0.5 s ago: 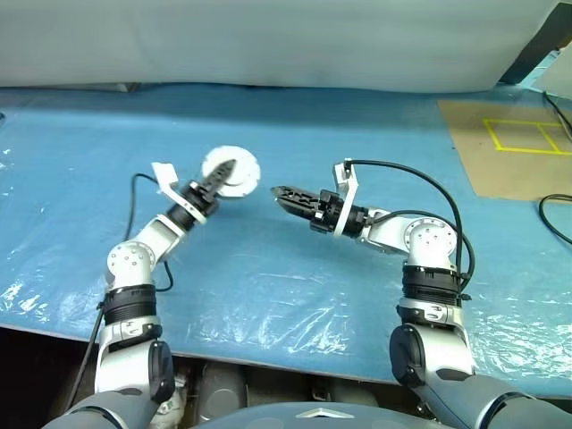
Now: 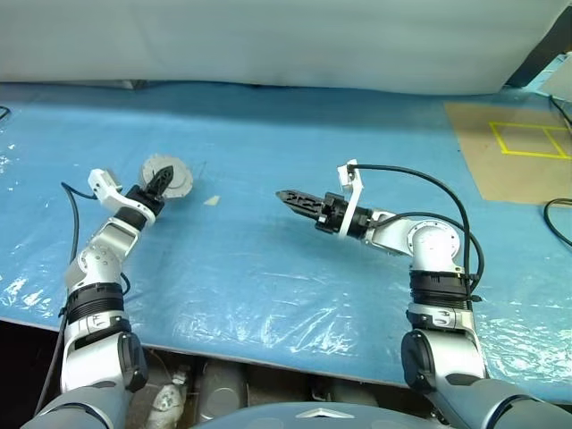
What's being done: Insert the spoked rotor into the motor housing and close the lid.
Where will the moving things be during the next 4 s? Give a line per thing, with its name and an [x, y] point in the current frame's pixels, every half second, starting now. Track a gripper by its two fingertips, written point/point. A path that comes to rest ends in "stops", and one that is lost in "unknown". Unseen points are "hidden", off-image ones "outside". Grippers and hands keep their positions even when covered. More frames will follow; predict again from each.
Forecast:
round gray lid: [167, 177] [157, 183] [147, 189] [146, 189] [140, 191] stops
left gripper: [173, 165]/[171, 171] [142, 172]/[129, 181] [111, 178]/[87, 190] [196, 171]/[177, 164] [254, 207]/[235, 188] [263, 213]/[244, 193] [253, 202]/[232, 182] [229, 194]/[202, 183] [202, 188]/[168, 187]
right gripper: [275, 193]/[280, 198] [275, 200]/[280, 204] [275, 206]/[280, 210] [295, 195]/[303, 195] [304, 193]/[319, 187] [304, 193]/[320, 186] [309, 193]/[329, 184] [331, 192]/[354, 186] [356, 191]/[382, 189]

